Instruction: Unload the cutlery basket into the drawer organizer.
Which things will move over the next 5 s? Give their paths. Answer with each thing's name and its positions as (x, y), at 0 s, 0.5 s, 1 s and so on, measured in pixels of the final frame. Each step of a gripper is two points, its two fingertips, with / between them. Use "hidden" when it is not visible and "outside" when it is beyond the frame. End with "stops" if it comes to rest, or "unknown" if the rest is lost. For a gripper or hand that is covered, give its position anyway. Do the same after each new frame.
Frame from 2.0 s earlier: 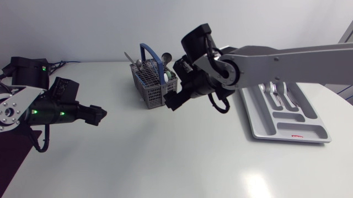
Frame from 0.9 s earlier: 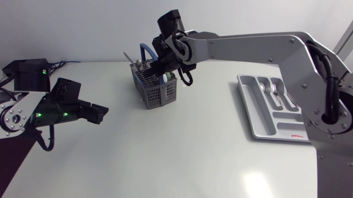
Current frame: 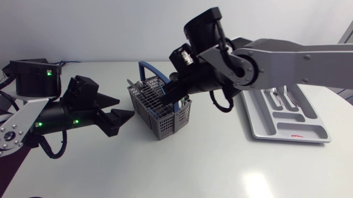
blue straw: (152, 113) (152, 113) (152, 113) (152, 113) (152, 112) (150, 109) (145, 101) (144, 101) (143, 104) (143, 106) (138, 104)
robot's left gripper: (119, 105)/(136, 119) (133, 106)/(146, 123) (143, 110)/(151, 121) (151, 113)/(153, 117) (155, 112)/(155, 113) (154, 110)/(154, 110) (140, 90)/(141, 91) (131, 88)/(132, 89) (132, 90)/(132, 91) (134, 92)/(134, 93) (128, 81)/(132, 87)
robot's right gripper: (165, 92)/(176, 85) (176, 100)/(198, 82) (188, 106)/(211, 88) (193, 107)/(215, 90) (197, 109)/(219, 92) (197, 109)/(219, 92) (184, 109)/(205, 88) (154, 124)/(173, 94) (147, 126)/(156, 108) (149, 122)/(152, 115) (151, 118)/(151, 117)

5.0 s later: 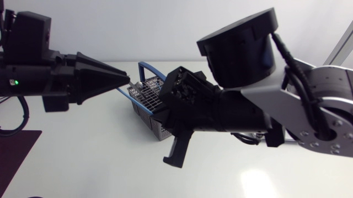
blue straw: (138, 104) (185, 94) (233, 84) (253, 88) (258, 95) hidden hidden hidden hidden hidden hidden
silver table knife: (145, 98) (145, 98) (145, 98) (145, 98) (145, 98) (145, 98) (145, 98) (145, 98) (143, 94) (142, 89) (139, 82)
robot's left gripper: (128, 81)/(132, 87) (90, 50)/(101, 64) (108, 79)/(117, 96) (121, 84)/(128, 102) (125, 85)/(130, 104) (127, 86)/(132, 104) (134, 85)/(138, 100) (138, 92)/(139, 96) (140, 90)/(140, 90) (137, 86)/(137, 86) (134, 75)/(134, 75)
robot's right gripper: (151, 118)/(151, 117) (191, 106)/(192, 105) (238, 89)/(239, 88) (254, 93)/(254, 92) (255, 100)/(256, 100) (253, 107)/(256, 107) (241, 101)/(260, 100) (234, 107)/(254, 106) (231, 108)/(251, 105) (202, 95)/(224, 87) (176, 86)/(201, 71)

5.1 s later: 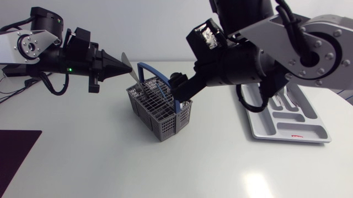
silver table knife: (138, 81) (132, 71) (120, 65) (117, 86) (123, 94) (132, 100) (150, 101) (194, 92) (254, 79) (292, 71) (309, 78)
robot's left gripper: (133, 74)/(133, 74) (126, 64)/(126, 64) (114, 58)/(114, 58) (106, 78)/(106, 78) (120, 90)/(120, 90) (125, 93)/(125, 93) (127, 91)/(126, 91) (117, 20)/(121, 33) (130, 63)/(138, 74) (136, 78)/(142, 89) (133, 78)/(136, 90)
robot's right gripper: (170, 87)/(195, 70) (140, 106)/(164, 87) (130, 113)/(152, 94) (137, 110)/(154, 88) (133, 131)/(146, 106) (140, 128)/(143, 122) (146, 128)/(147, 127) (204, 111)/(205, 110) (257, 94)/(258, 93) (289, 83)/(290, 83) (307, 87)/(307, 87)

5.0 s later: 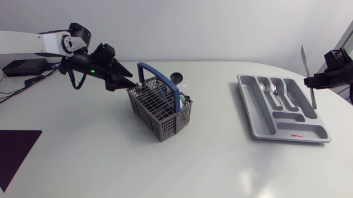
gray cutlery basket with blue handle: (160, 106) (160, 106) (160, 106) (160, 106) (160, 106) (167, 111) stops
silver table knife: (309, 78) (307, 86) (294, 99) stops
small silver spoon: (144, 93) (144, 93) (144, 93) (144, 93) (144, 93) (149, 102) (149, 111) (148, 114) (148, 114) (148, 114) hidden
robot's left gripper: (133, 78)/(136, 90) (132, 79)/(134, 90) (130, 79)/(132, 91) (120, 71)/(125, 81) (129, 84)/(134, 92) (137, 98)/(140, 108) (135, 111)/(137, 124) (121, 83)/(128, 95) (128, 111)/(140, 117) (138, 112)/(149, 118) (148, 115)/(152, 117)
robot's right gripper: (307, 87)/(307, 87) (306, 95)/(306, 95) (302, 102)/(308, 103) (276, 88)/(297, 85) (214, 99)/(232, 89) (196, 120)/(211, 109) (201, 110)/(217, 101) (212, 104)/(229, 94) (213, 105)/(232, 93) (209, 105)/(228, 92) (210, 114)/(230, 101)

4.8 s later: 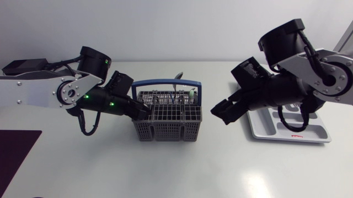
small silver spoon: hidden (148, 112) (142, 103) (139, 102) (159, 118) (184, 137) (189, 135) (189, 137) (191, 141) (232, 127) (276, 130)
robot's left gripper: (146, 114)/(152, 117) (150, 114)/(151, 114) (143, 98)/(144, 98) (131, 95)/(132, 95) (161, 126)/(161, 127) (181, 137)/(180, 138) (186, 134)/(186, 135) (186, 135)/(186, 137) (185, 135)/(184, 138) (161, 94)/(163, 108) (141, 89)/(149, 102)
robot's right gripper: (210, 114)/(229, 101) (211, 115)/(230, 102) (208, 116)/(227, 102) (193, 120)/(210, 100) (178, 140)/(189, 114) (190, 153)/(195, 133) (189, 150)/(193, 135) (186, 149)/(187, 144) (187, 146)/(187, 146) (228, 135)/(228, 135) (277, 132)/(277, 132)

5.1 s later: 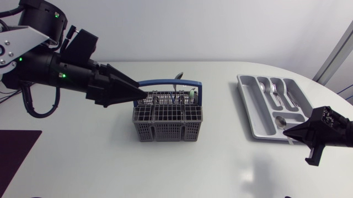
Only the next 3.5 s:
small silver spoon: (285, 130) (298, 119) (297, 121) (294, 131) (295, 133) (296, 134) stops
robot's left gripper: (139, 90)/(148, 103) (136, 90)/(145, 102) (125, 88)/(134, 99) (116, 93)/(125, 105) (114, 94)/(123, 108) (113, 95)/(122, 109) (114, 125)/(122, 148) (129, 135)/(137, 156)
robot's right gripper: (282, 134)/(282, 134) (297, 122)/(297, 122) (297, 124)/(297, 123) (294, 133)/(294, 133) (299, 133)/(299, 132) (300, 133)/(303, 121) (265, 119)/(275, 96) (216, 97)/(228, 84)

